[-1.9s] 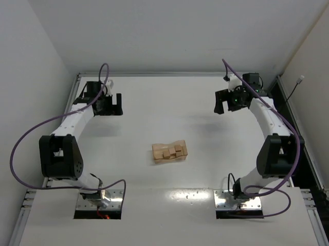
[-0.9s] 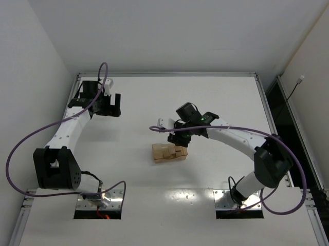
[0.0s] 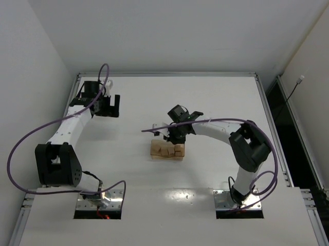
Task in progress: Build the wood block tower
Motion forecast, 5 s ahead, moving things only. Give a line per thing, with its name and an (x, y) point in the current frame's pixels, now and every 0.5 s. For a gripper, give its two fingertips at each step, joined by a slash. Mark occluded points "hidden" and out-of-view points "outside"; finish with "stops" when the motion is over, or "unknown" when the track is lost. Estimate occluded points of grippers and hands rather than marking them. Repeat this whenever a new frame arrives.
translucent amber plastic bin: (168, 150) (171, 137) (173, 113) (171, 109) (169, 113) (165, 111) (161, 101) (163, 100) (177, 53) (194, 106) (187, 121)
wood block with letter D: (156, 150) (161, 139) (165, 113) (163, 112) (154, 128) (147, 140) stops
wood block with letter H: (178, 153) (180, 146) hidden hidden hidden hidden hidden hidden (172, 139) stops
plain wood block: (177, 148) (181, 138) (180, 116) (182, 110) hidden hidden hidden (182, 126) (182, 126) (182, 126) (179, 129)
plain wood block: (171, 151) (174, 139) (174, 114) (171, 110) (166, 116) (162, 120) hidden (135, 121) stops
darker wood block: (164, 152) (168, 145) hidden hidden hidden hidden hidden (153, 143) stops
robot's left gripper: (103, 112)/(119, 114) (100, 111)/(118, 110) (94, 112)/(112, 111) (89, 114)/(107, 112) (90, 115)/(108, 112) (93, 116)/(110, 113) (95, 116)/(111, 113) (95, 118)/(112, 115) (97, 117)/(114, 114) (98, 111)/(114, 109) (98, 111)/(114, 109)
robot's right gripper: (173, 144)/(173, 144) (179, 129)/(179, 129) (185, 102)/(185, 102) (174, 117)/(174, 117) (169, 115)/(169, 115) (167, 113)/(167, 113) (168, 113)/(168, 113) (163, 102)/(163, 102) (182, 52)/(182, 52) (201, 103)/(201, 103) (195, 119)/(195, 119)

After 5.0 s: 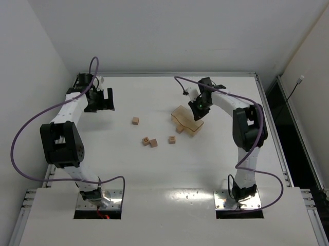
translucent amber plastic bin: (187, 121) (179, 122) (172, 90) (164, 96) (151, 89) (136, 98) (122, 108) (125, 116) (149, 121) (157, 129) (161, 91)
wood block with letter H: (172, 139) (169, 144) (168, 146) (168, 146) (168, 146) (168, 146) (168, 146) (168, 146) (168, 146) (168, 151) (168, 151)
plain wood block: (179, 129) (174, 137) (171, 140) (171, 140) (171, 140) (171, 140) (171, 140) (171, 140) (171, 140) (173, 142) (173, 142)
plain wood block: (135, 121) (135, 121) (135, 121) (135, 121) (135, 121) (135, 121) (135, 121) (135, 121) hidden hidden (167, 118)
darker wood block: (153, 143) (153, 143) (153, 143) (153, 143) (153, 143) (153, 143) (153, 143) (153, 143) (153, 143) (155, 151) (155, 151)
robot's left gripper: (98, 111)/(114, 109) (98, 111)/(114, 109) (96, 110)/(112, 108) (85, 111)/(100, 106) (85, 112)/(100, 107) (84, 114)/(99, 109) (81, 117)/(96, 111) (80, 117)/(95, 111) (82, 116)/(97, 110) stops
robot's right gripper: (195, 120)/(195, 120) (186, 127)/(186, 127) (180, 85)/(180, 85) (170, 96)/(170, 96) (158, 90)/(158, 90) (134, 101)/(134, 101) (130, 111)/(130, 111) (131, 120)/(131, 120) (157, 124)/(157, 124) (165, 131)/(165, 131) (161, 84)/(161, 84)

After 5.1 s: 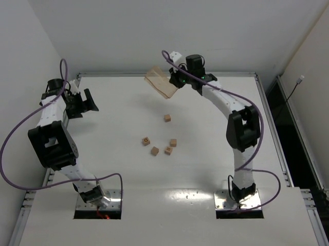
translucent amber plastic bin: (161, 82) (170, 92) (170, 104) (170, 122) (176, 116) (191, 77) (234, 86) (239, 91) (243, 94) stops
plain wood block: (173, 142) (173, 142) (173, 142) (174, 145) (175, 149) stops
plain wood block: (167, 118) (167, 118) (167, 118) (167, 133) (168, 148) stops
robot's left gripper: (84, 115)/(98, 110) (85, 116)/(99, 110) (86, 116)/(99, 110) (86, 116)/(99, 110) (88, 119)/(101, 112) (87, 117)/(100, 111) (88, 116)/(101, 110) (88, 116)/(101, 110) (86, 117)/(100, 110) (85, 116)/(99, 110) (106, 108)/(122, 109)
robot's right gripper: (169, 81)/(169, 81) (177, 88)/(177, 88) (176, 100)/(176, 100) (174, 116)/(174, 116) (174, 125)/(174, 125) (203, 76)/(203, 76) (243, 86)/(243, 86) (247, 92)/(247, 92) (247, 93)/(253, 93) (235, 87)/(242, 86) (190, 138)/(193, 129)

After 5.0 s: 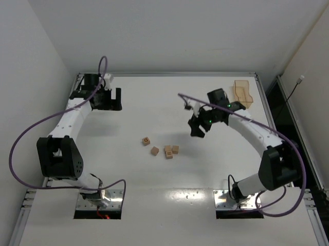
plain wood block: (175, 150) hidden hidden hidden (168, 122) (169, 134) (168, 134) (167, 129) (168, 128) (172, 130) (171, 130)
robot's left gripper: (105, 107)/(121, 108) (95, 114)/(112, 112) (95, 117)/(110, 114) (95, 117)/(110, 115) (88, 117)/(104, 113) (87, 119)/(103, 115) (87, 120)/(103, 115) (88, 120)/(104, 116) stops
robot's right gripper: (191, 134)/(194, 125) (177, 157)/(177, 146) (174, 156)/(175, 146) (174, 148)/(174, 145) (165, 120)/(168, 118) (167, 136)/(171, 135) (166, 134)/(170, 133) (164, 127)/(167, 127) (170, 129)/(173, 129) (170, 130)/(173, 130) (164, 133)/(178, 131)

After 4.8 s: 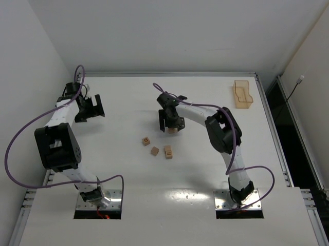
wood block with letter D: (146, 141) (146, 141) (146, 141) (146, 141) (146, 141) (147, 136) (149, 128) (155, 119) (162, 120) (167, 121) (170, 123)
robot's left gripper: (89, 120)/(105, 115) (89, 119)/(105, 115) (126, 118)/(138, 124) (142, 133)/(152, 140) (142, 134)/(150, 141) (145, 138)/(150, 145) (147, 138)/(149, 140) (154, 121)/(157, 121) (163, 120)/(166, 121) (168, 122)/(172, 122) (169, 125)/(173, 125)
robot's right gripper: (165, 131)/(176, 131) (163, 123)/(178, 117) (198, 135)/(210, 121) (230, 124)/(247, 118) (229, 124)/(246, 120) (231, 125)/(248, 121) (231, 125)/(248, 122) (230, 125)/(246, 122) (230, 127)/(246, 125) (230, 130)/(246, 127) (230, 130)/(246, 128)

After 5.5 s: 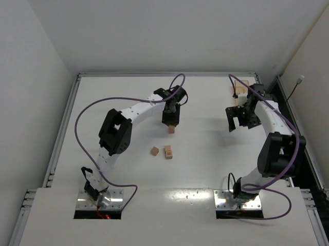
robot's left gripper: (172, 126)/(175, 126) (173, 127)/(176, 127) (172, 129)/(176, 129) (171, 129)/(175, 129) (166, 128)/(179, 129) (167, 130)/(177, 130) (169, 132)/(174, 132) (165, 131)/(180, 131) (163, 92)/(178, 93) (90, 91)/(105, 85) (81, 107)/(95, 99)
robot's right gripper: (230, 130)/(246, 128) (229, 131)/(246, 129) (229, 131)/(246, 129) (229, 131)/(246, 129) (229, 132)/(245, 130) (229, 132)/(245, 130) (229, 132)/(245, 129) (229, 132)/(245, 129) (202, 131)/(212, 118) (162, 143)/(164, 130) (150, 148)/(153, 136)

